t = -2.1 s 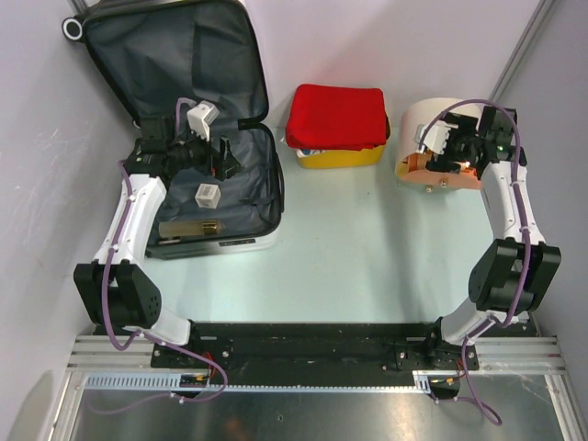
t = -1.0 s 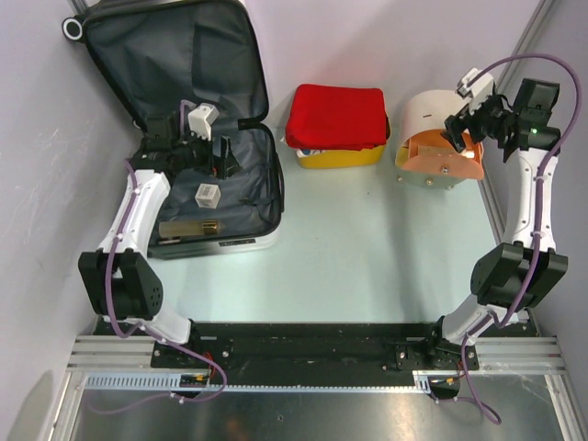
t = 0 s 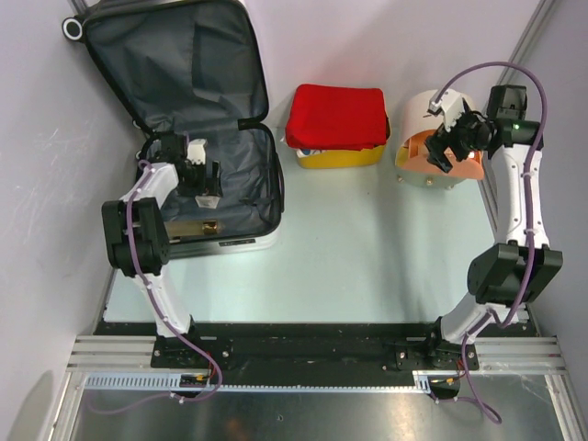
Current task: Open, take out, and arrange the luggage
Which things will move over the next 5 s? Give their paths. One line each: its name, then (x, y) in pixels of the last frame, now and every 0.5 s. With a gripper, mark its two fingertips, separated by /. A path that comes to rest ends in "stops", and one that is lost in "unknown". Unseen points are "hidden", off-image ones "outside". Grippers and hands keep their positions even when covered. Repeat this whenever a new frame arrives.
frosted bottle with gold cap: (190, 228) (190, 228) (190, 228) (190, 228) (191, 228) (192, 228) (191, 220) (207, 184) (236, 161) (252, 160) (259, 158)
robot's left gripper: (196, 195)/(221, 195) (202, 198)/(223, 197) (205, 198)/(221, 198) (201, 198)/(222, 199) (191, 197)/(208, 213) (191, 224)/(197, 237) (193, 218)/(198, 228) (201, 178)/(209, 185) (230, 151)/(237, 155) (249, 158)/(255, 161) (251, 158)/(257, 160)
robot's right gripper: (428, 160)/(448, 136) (440, 160)/(448, 145) (444, 157)/(445, 154) (444, 163)/(446, 156) (445, 161)/(458, 131) (424, 153)/(440, 124) (421, 133)/(441, 107) (401, 120)/(422, 102) (308, 148)/(323, 135) (250, 173)/(263, 156) (250, 171)/(257, 160)

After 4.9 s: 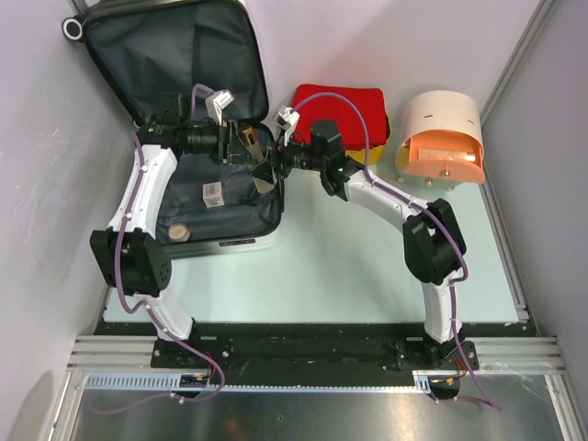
frosted bottle with gold cap: (255, 160) (288, 145) (382, 100) (421, 122) (443, 138) (442, 141) (440, 143) (439, 145) hidden hidden hidden
orange drawer: (445, 161) (445, 161) (445, 161) (445, 161) (444, 161) (444, 161) (443, 161) (442, 156) (441, 142) (441, 137) (441, 137)
robot's left gripper: (251, 158)/(257, 160) (250, 151)/(261, 156) (252, 147)/(264, 155) (258, 147)/(270, 156) (259, 147)/(271, 157) (260, 145)/(272, 155) (260, 144)/(272, 155) (258, 144)/(271, 154) (238, 145)/(254, 151) (232, 155)/(250, 162) (228, 150)/(247, 156)
robot's right gripper: (249, 172)/(258, 159) (264, 164)/(271, 156) (382, 116)/(392, 103) (446, 138)/(452, 122) (454, 149)/(458, 133) (457, 142)/(464, 118) (457, 144)/(466, 128) (435, 182)/(441, 175) (435, 149)/(446, 141) (440, 152)/(460, 149) (437, 163)/(448, 172)

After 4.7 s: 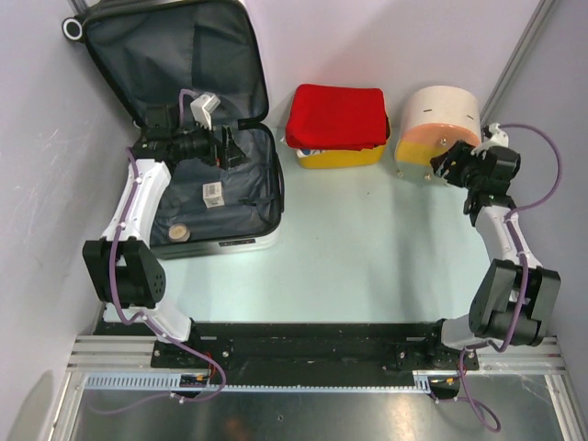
small white box: (213, 195) (213, 195) (213, 195) (213, 195) (213, 195) (213, 195) (213, 195) (222, 193) (242, 194) (321, 211) (329, 223)
yellow drawer: (436, 156) (436, 156) (436, 156) (436, 157) (435, 158) (435, 163) (435, 169) stops
robot's left gripper: (231, 151)/(250, 158) (226, 153)/(245, 158) (224, 157)/(243, 162) (223, 157)/(242, 162) (220, 158)/(240, 163) (213, 163)/(236, 167) (195, 177)/(221, 179) (206, 199)/(226, 200) (227, 192)/(243, 196) (323, 202)/(326, 220) (336, 224)/(335, 248)
robot's right gripper: (433, 160)/(450, 166) (438, 160)/(446, 169) (434, 152)/(441, 159) (432, 154)/(437, 161) (433, 159)/(436, 162) (428, 179)/(433, 185) (437, 171)/(456, 185) (423, 171)/(449, 175) (409, 170)/(434, 165) (409, 177)/(432, 168) (406, 205)/(427, 192)

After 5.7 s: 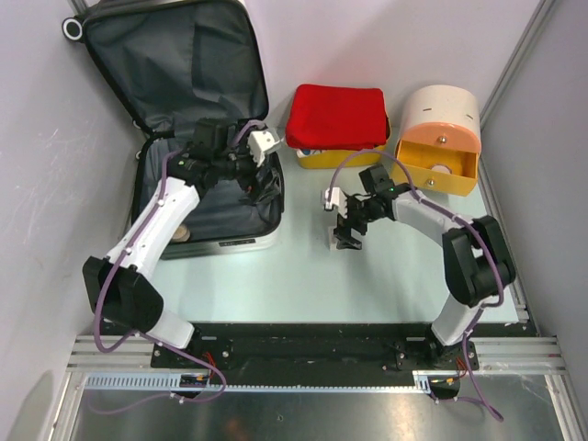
small white box: (339, 238) (361, 203) (392, 169) (442, 157) (457, 160) (456, 162) (453, 166) hidden hidden hidden hidden
yellow drawer: (435, 169) (435, 169) (435, 169) (435, 169) (435, 169) (435, 169) (435, 169) (435, 169) (435, 169) (439, 157) (441, 155)
robot's left gripper: (265, 163)/(280, 189) (249, 178)/(265, 199) (255, 175)/(271, 193) (255, 172)/(271, 190) (250, 172)/(266, 187) (243, 171)/(261, 185) (217, 172)/(238, 181) (200, 187)/(222, 195) (186, 196)/(211, 203) stops
robot's right gripper: (338, 246)/(338, 219) (342, 242)/(341, 230) (398, 154)/(410, 139) (440, 156)/(458, 150) (454, 155)/(474, 156) (448, 159)/(467, 162) (448, 149)/(476, 153) (448, 149)/(468, 150) (415, 187)/(426, 184) (416, 168)/(431, 166) (431, 170)/(447, 173)

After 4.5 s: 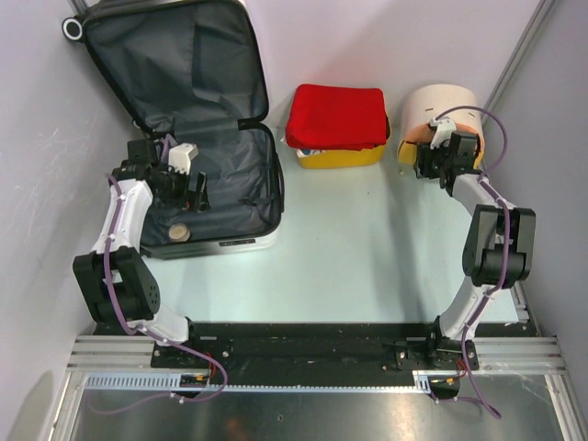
round beige jar: (179, 232) (179, 232) (179, 232) (179, 232) (179, 232) (179, 232) (180, 235) (183, 235) (184, 235) (188, 226) (193, 214)
grey-green drawer: (435, 172) (438, 171) (439, 171) (439, 171) (439, 175) (439, 182) stops
robot's left gripper: (184, 202)/(209, 208) (185, 200)/(209, 206) (183, 193)/(208, 199) (182, 196)/(207, 201) (181, 196)/(206, 202) (177, 203)/(202, 213) (178, 237)/(196, 249) (194, 227)/(200, 230) (181, 211)/(204, 222) (172, 237)/(192, 242) (183, 224)/(198, 229)
robot's right gripper: (416, 167)/(431, 164) (432, 170)/(447, 173) (429, 175)/(442, 181) (429, 172)/(440, 177) (433, 177)/(434, 178) (431, 194)/(441, 201) (434, 184)/(455, 195) (431, 185)/(453, 195) (425, 185)/(447, 194) stops

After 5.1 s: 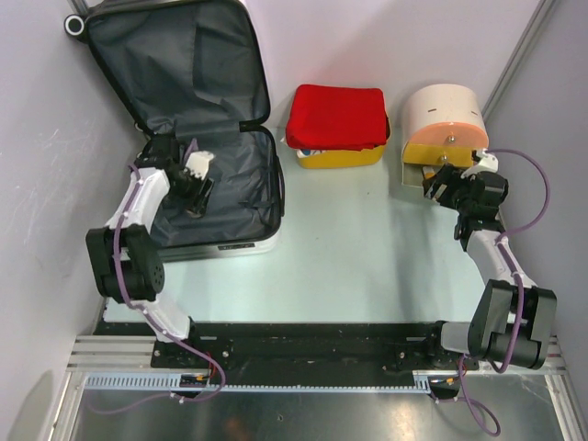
round beige jar: (195, 210) (256, 193) (317, 175) (340, 170) (332, 176) (333, 179) (355, 173) (415, 166) (453, 185) (450, 177) (446, 175)
robot's left gripper: (189, 207)/(205, 214) (288, 172)/(297, 188) (357, 179)/(359, 189) (339, 176)/(336, 181) (333, 184)/(329, 190) (334, 186)/(330, 192) (333, 182)/(328, 190) (303, 157)/(307, 167) (302, 164)/(308, 174) (291, 175)/(298, 182) (284, 175)/(291, 182)
robot's right gripper: (424, 181)/(447, 188) (415, 177)/(440, 177) (412, 182)/(437, 172) (343, 201)/(363, 167) (325, 198)/(347, 163) (323, 196)/(339, 170) (334, 194)/(347, 170) (413, 170)/(435, 159) (447, 181)/(467, 184) (446, 171)/(465, 175) (454, 157)/(477, 164)

